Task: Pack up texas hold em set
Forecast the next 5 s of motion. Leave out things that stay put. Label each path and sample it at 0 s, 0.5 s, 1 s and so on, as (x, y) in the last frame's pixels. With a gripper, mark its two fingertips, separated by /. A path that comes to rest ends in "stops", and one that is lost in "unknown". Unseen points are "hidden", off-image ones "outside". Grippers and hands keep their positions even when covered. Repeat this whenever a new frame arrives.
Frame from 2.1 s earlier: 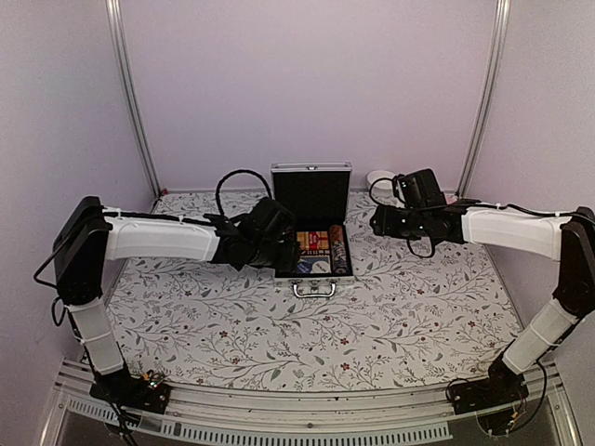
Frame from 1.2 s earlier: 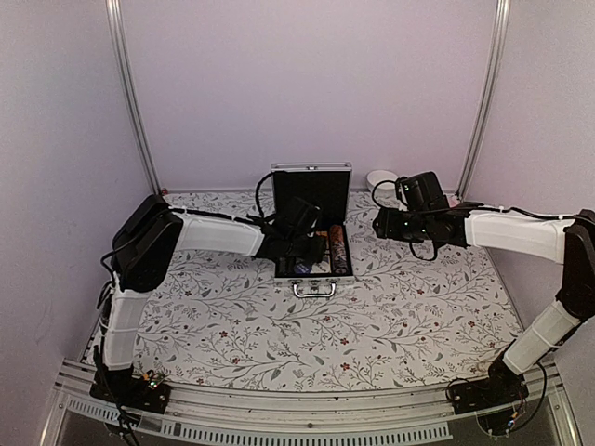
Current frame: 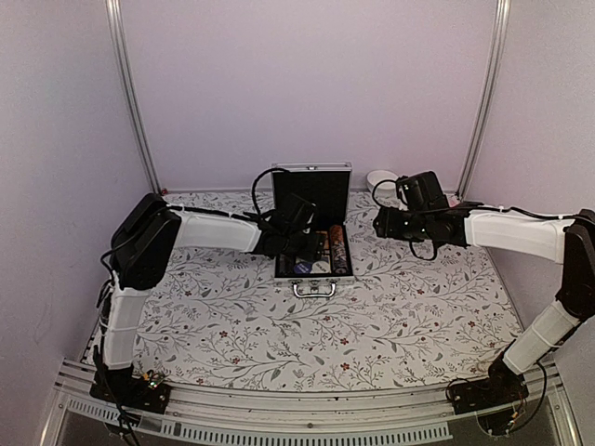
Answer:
silver aluminum poker case: (312, 229) (312, 229) (312, 229) (312, 229) (312, 229) (313, 240) (313, 254) stops
robot's left gripper: (295, 236)/(321, 244) (272, 197)/(300, 203) (242, 167)/(265, 165) (256, 161)/(269, 157) (271, 165)/(279, 161) (285, 194)/(288, 192) (261, 221)/(272, 225) (266, 253)/(282, 260) (266, 260)/(282, 266) (265, 265)/(281, 270) (267, 266)/(282, 271)
robot's right gripper: (375, 223)/(396, 226) (389, 202)/(411, 209) (378, 163)/(395, 171) (357, 163)/(370, 171) (357, 190)/(371, 199) (371, 186)/(386, 195) (366, 199)/(381, 208) (315, 270)/(332, 278) (312, 286)/(330, 294) (306, 283)/(324, 290) (301, 280)/(318, 288)

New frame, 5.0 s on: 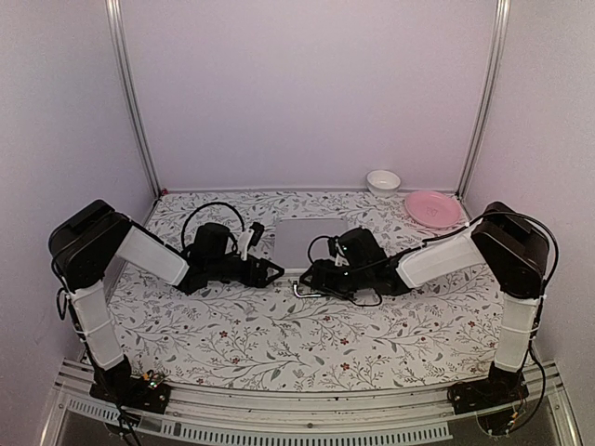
robot's right gripper: (300, 280)/(318, 288) (300, 279)/(316, 289) (298, 279)/(313, 290) (298, 271)/(313, 282) (298, 268)/(313, 280) (302, 261)/(316, 270) (305, 285)/(311, 286) (311, 290)/(312, 290) (312, 286)/(313, 286) (313, 287)/(314, 288) (315, 286)/(318, 286)

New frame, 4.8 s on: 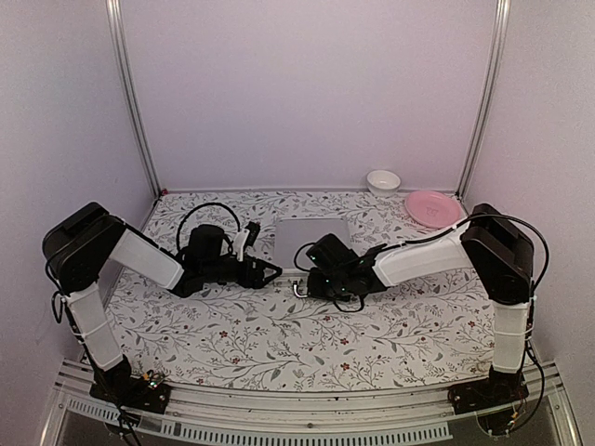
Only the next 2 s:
robot's left gripper: (265, 265)/(280, 271) (247, 246)/(265, 255) (240, 204)/(260, 208) (118, 214)/(140, 203) (106, 240)/(130, 230)
robot's right gripper: (315, 288)/(316, 288) (320, 263)/(330, 264) (316, 203)/(343, 208) (413, 208)/(439, 217) (461, 222)/(487, 232)

